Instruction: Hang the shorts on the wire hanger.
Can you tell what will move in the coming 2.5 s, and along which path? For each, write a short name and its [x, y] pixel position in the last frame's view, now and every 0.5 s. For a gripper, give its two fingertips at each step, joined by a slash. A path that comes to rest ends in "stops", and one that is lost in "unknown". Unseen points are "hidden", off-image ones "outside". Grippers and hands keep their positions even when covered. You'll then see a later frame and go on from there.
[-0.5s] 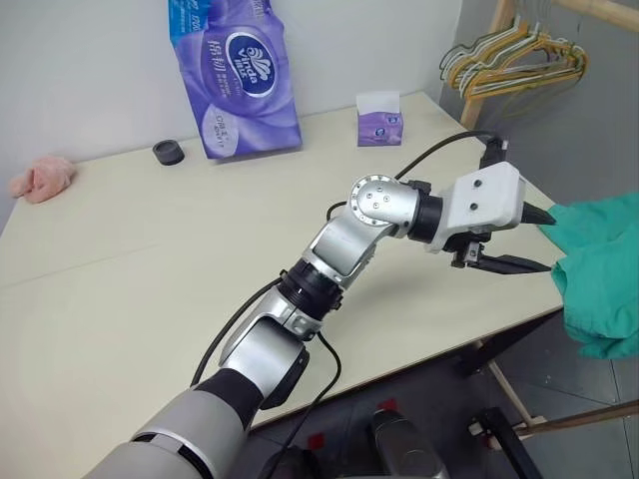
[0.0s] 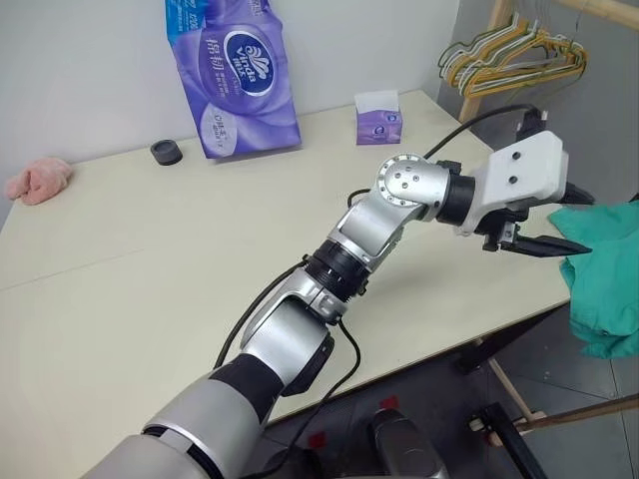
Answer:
green shorts: [606, 276] [604, 280] [604, 289] [615, 325] [626, 360] [630, 375]
left gripper: [595, 201]/[592, 250] [596, 192]/[596, 242] [566, 192]/[571, 237] [417, 212]/[437, 237] [267, 232]/[303, 237] [208, 239]/[251, 237]

